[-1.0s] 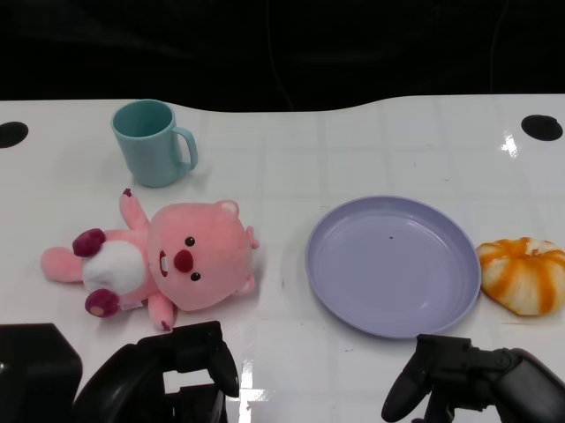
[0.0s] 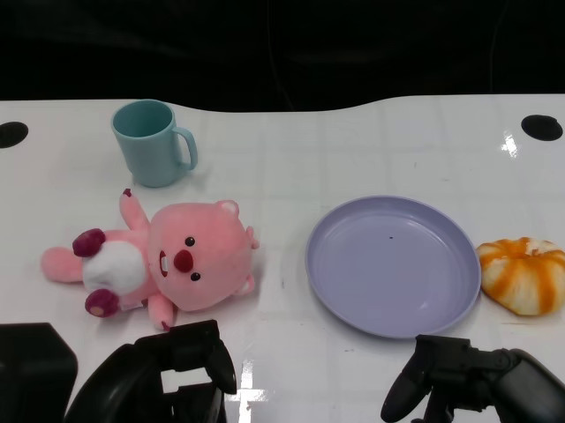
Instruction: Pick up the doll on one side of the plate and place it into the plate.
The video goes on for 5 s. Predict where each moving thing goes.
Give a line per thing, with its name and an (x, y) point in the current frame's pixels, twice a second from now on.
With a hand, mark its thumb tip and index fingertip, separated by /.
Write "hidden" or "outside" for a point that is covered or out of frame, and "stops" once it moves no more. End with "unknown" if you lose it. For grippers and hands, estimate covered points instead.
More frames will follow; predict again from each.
pink plush doll: (160, 259) (160, 259) (160, 259) (160, 259) (160, 259) (160, 259) (161, 256) (162, 249) (160, 246) (160, 258) (176, 260)
left robot hand: (223, 421)/(234, 393) (231, 403)/(240, 331) (217, 354)/(218, 261) (189, 331)/(181, 212) (162, 314)/(156, 190) (144, 302)/(143, 193) (137, 293)/(144, 213) (137, 284)/(147, 223) (137, 281)/(145, 227) (137, 293)/(145, 234) (152, 294)/(163, 229)
right robot hand: (414, 421)/(385, 419) (412, 421)/(383, 419) (408, 421)/(378, 420) stops

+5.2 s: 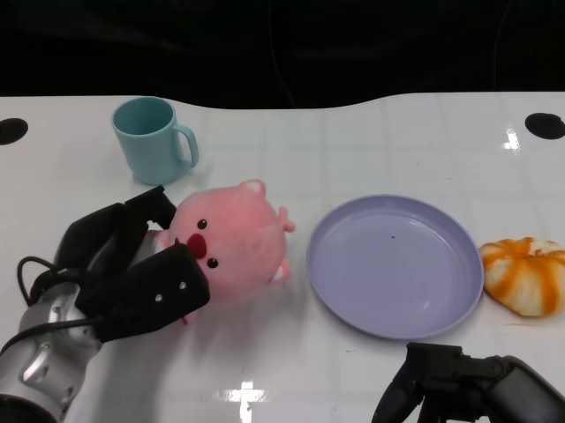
pink plush doll: (185, 256) (273, 214) (352, 209) (391, 223) (390, 241) (384, 252) stops
left robot hand: (162, 290)/(174, 224) (247, 249)/(260, 180) (324, 245)/(335, 175) (360, 258)/(370, 181) (360, 265)/(377, 172) (349, 267)/(370, 161) (329, 262)/(347, 173) (292, 294)/(314, 232) (242, 385)/(261, 313) (233, 413)/(246, 341) (230, 421)/(243, 364)
right robot hand: (408, 421)/(376, 421) (396, 421)/(365, 421) (391, 421)/(359, 421) (389, 421)/(358, 421) (394, 421)/(362, 421) (398, 421)/(365, 421) (398, 421)/(366, 421) (398, 421)/(366, 421) (396, 421)/(365, 421) (401, 421)/(370, 421) (410, 421)/(379, 421)

